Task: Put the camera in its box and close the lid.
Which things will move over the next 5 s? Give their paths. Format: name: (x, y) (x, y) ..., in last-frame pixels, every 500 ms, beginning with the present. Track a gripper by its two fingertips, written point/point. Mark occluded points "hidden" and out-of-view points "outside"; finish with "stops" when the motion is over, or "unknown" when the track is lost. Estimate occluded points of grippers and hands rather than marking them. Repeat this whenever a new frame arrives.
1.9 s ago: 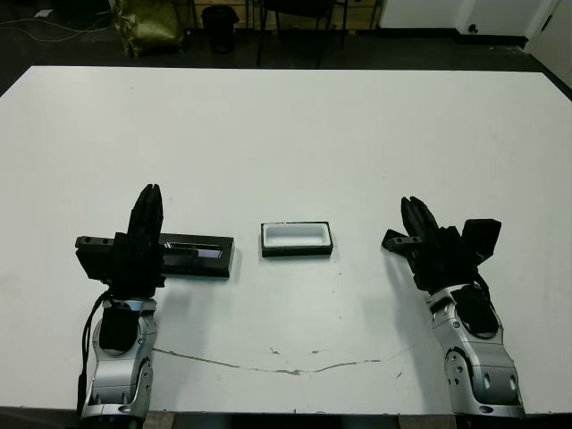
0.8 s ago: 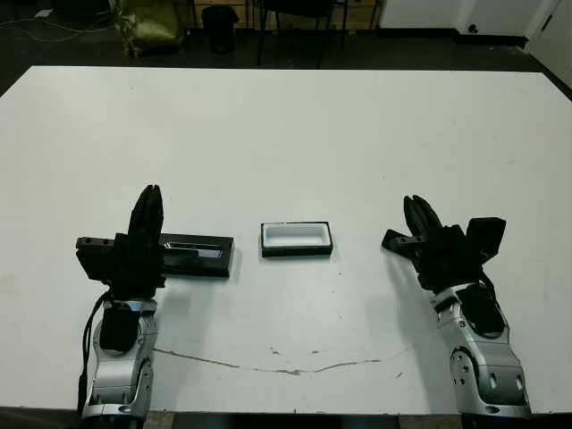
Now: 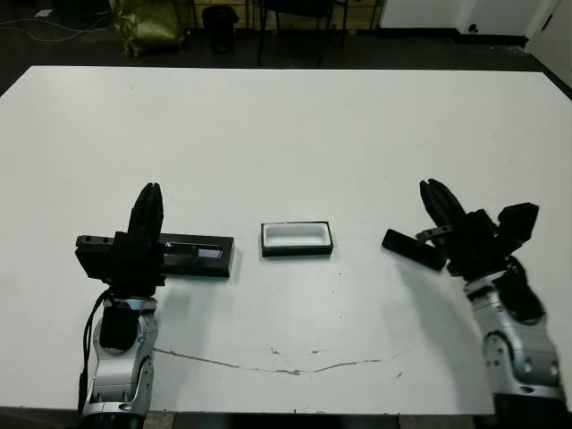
right gripper: (422, 181)/(431, 179) (446, 166)/(454, 162) (450, 188)/(456, 182) (442, 205)/(448, 195) (435, 222)/(440, 208) (429, 240)/(434, 216) (429, 261)/(435, 211) (421, 272)/(428, 219) (415, 276)/(424, 228) (410, 272)/(424, 227) (410, 260)/(423, 230)

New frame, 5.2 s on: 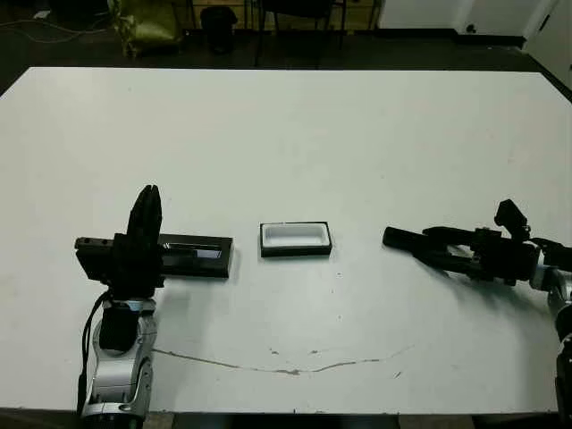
slim black camera: (416, 242) (409, 243) (405, 231) (362, 228) (319, 225) (304, 227) (304, 231) (300, 232) (296, 233) stops
right gripper: (412, 254)/(422, 231) (408, 256)/(414, 239) (405, 244)/(410, 224) (365, 241)/(367, 219) (324, 238)/(324, 215) (310, 240)/(307, 216) (310, 242)/(307, 220) (306, 242)/(302, 221) (302, 242)/(298, 221) (299, 243)/(295, 219) (299, 246)/(292, 214)

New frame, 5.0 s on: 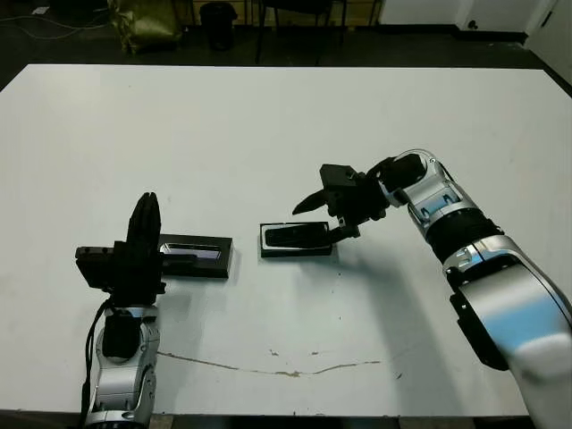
left gripper: (147, 192)/(153, 192) (147, 192)/(153, 192) (147, 191)/(154, 191) (147, 189)/(155, 189) (147, 190)/(154, 190) (147, 191)/(154, 191) (147, 192)/(154, 192) (147, 193)/(154, 193) (143, 189)/(150, 189) (137, 182)/(144, 185) (139, 179)/(143, 185)
right gripper: (299, 246)/(292, 214) (304, 270)/(290, 214) (310, 189)/(330, 152) (326, 193)/(333, 183) (322, 209)/(327, 200) (317, 225)/(320, 218) (317, 229)/(320, 223) (324, 217)/(328, 210) (357, 188)/(363, 181) (380, 185)/(387, 180) (386, 198)/(392, 194)

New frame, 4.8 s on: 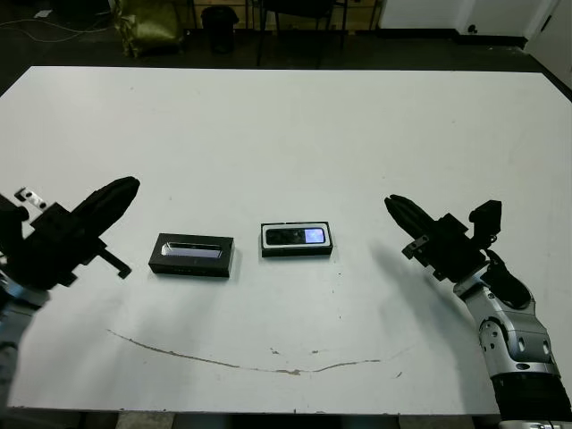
left gripper: (134, 177)/(139, 182) (147, 187)/(151, 198) (166, 214)/(166, 250) (169, 207)/(164, 277) (184, 199)/(174, 265) (192, 207)/(182, 269) (197, 215)/(186, 273) (193, 221)/(185, 273) (190, 224)/(183, 274) (187, 228)/(181, 278) (184, 229)/(182, 274)

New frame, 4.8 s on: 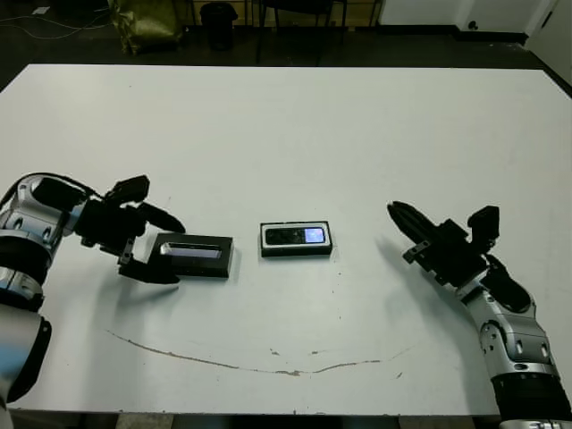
black box lid: (192, 256) (198, 243) (206, 216) (215, 180) (232, 158) (271, 194) (275, 215) (280, 222) (285, 225) (289, 228) (295, 231)
left gripper: (185, 231)/(180, 281) (183, 226)/(186, 264) (186, 203)/(195, 238) (193, 168)/(206, 207) (208, 146)/(223, 188) (248, 180)/(257, 220) (254, 201)/(261, 239) (259, 209)/(263, 246) (264, 213)/(267, 250) (268, 215)/(270, 252) (273, 216)/(276, 252)

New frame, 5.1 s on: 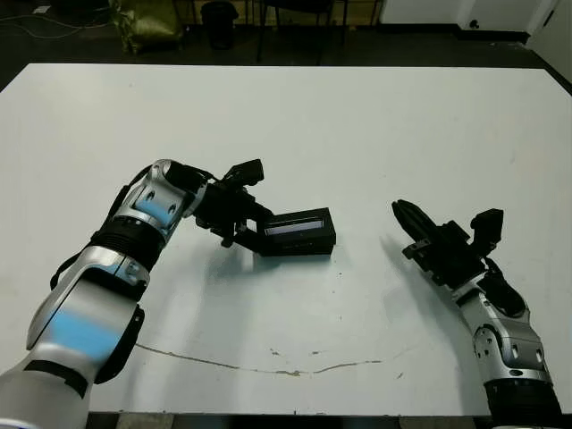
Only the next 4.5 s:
left gripper: (274, 216)/(277, 252) (276, 217)/(281, 253) (278, 217)/(285, 254) (299, 209)/(302, 256) (300, 206)/(303, 258) (317, 198)/(307, 241) (305, 171)/(315, 205) (294, 163)/(307, 180) (248, 163)/(253, 167) (187, 155)/(192, 158)
right gripper: (392, 203)/(399, 199) (393, 204)/(399, 201) (393, 205)/(399, 202) (394, 207)/(400, 204) (393, 207)/(399, 204) (393, 207)/(399, 204) (394, 206)/(401, 203) (395, 205)/(401, 202) (381, 183)/(388, 179) (333, 177)/(340, 172)

